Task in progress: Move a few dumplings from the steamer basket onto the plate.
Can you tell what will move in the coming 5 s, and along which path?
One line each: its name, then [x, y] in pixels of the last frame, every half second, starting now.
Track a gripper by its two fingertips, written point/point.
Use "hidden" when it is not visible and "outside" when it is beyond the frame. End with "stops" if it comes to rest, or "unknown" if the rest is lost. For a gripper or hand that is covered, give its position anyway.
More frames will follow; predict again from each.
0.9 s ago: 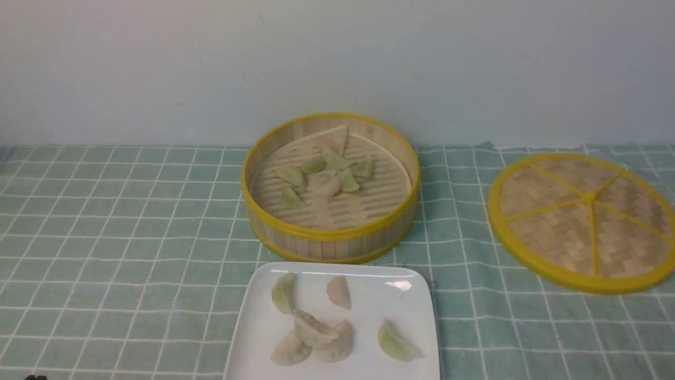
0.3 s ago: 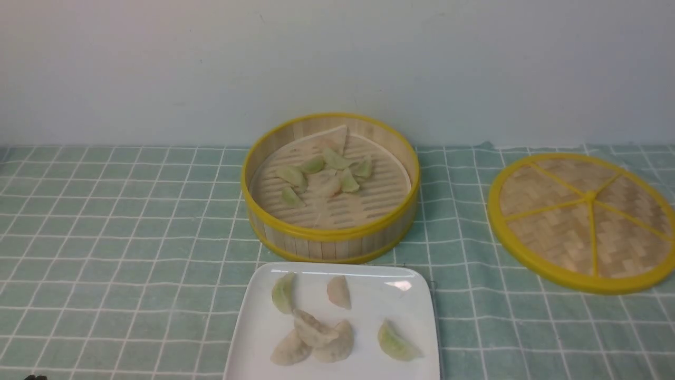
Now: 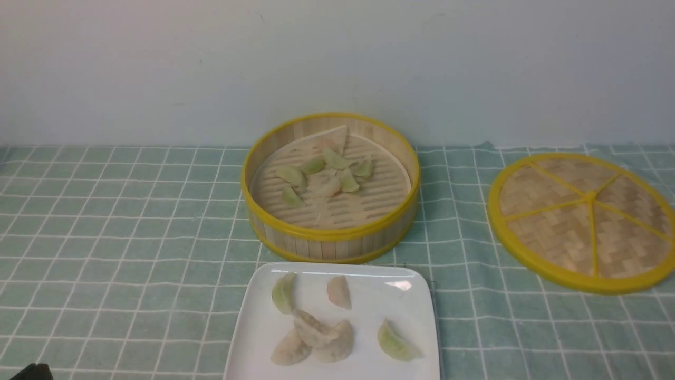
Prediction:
small green dumpling: [291, 196] [291, 196] [291, 196] [291, 196] [291, 196] [291, 196] hidden hidden hidden [311, 309] [311, 309]
robot's left gripper: [44, 379]/[44, 379] outside [136, 214]/[136, 214] [237, 183]/[237, 183] [274, 167]/[298, 174] [277, 190]/[303, 199] [282, 155]/[304, 162] [288, 239]/[312, 249] [298, 279]/[332, 293] [266, 122]/[312, 136] [274, 151]/[309, 167]

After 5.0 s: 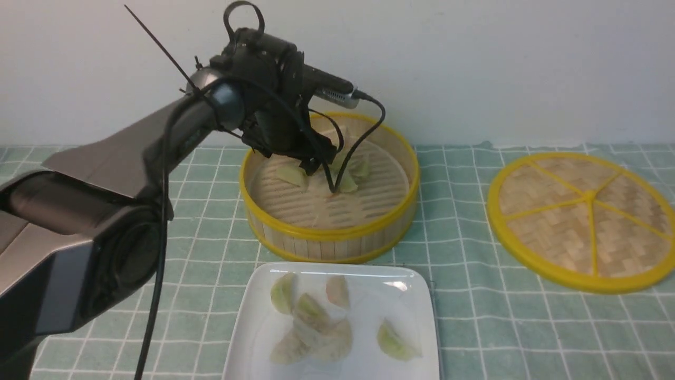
pale green dumpling: [291, 176] [291, 176] [281, 129] [279, 224] [291, 360] hidden hidden hidden hidden hidden hidden
robot's left gripper: [274, 151]/[309, 167] [280, 171]/[306, 181] [264, 132]/[295, 140] [260, 198]/[298, 211] [290, 360]/outside [298, 325]/[330, 344] [241, 210]/[241, 210] [127, 257]/[127, 257] [57, 319]/[57, 319] outside outside

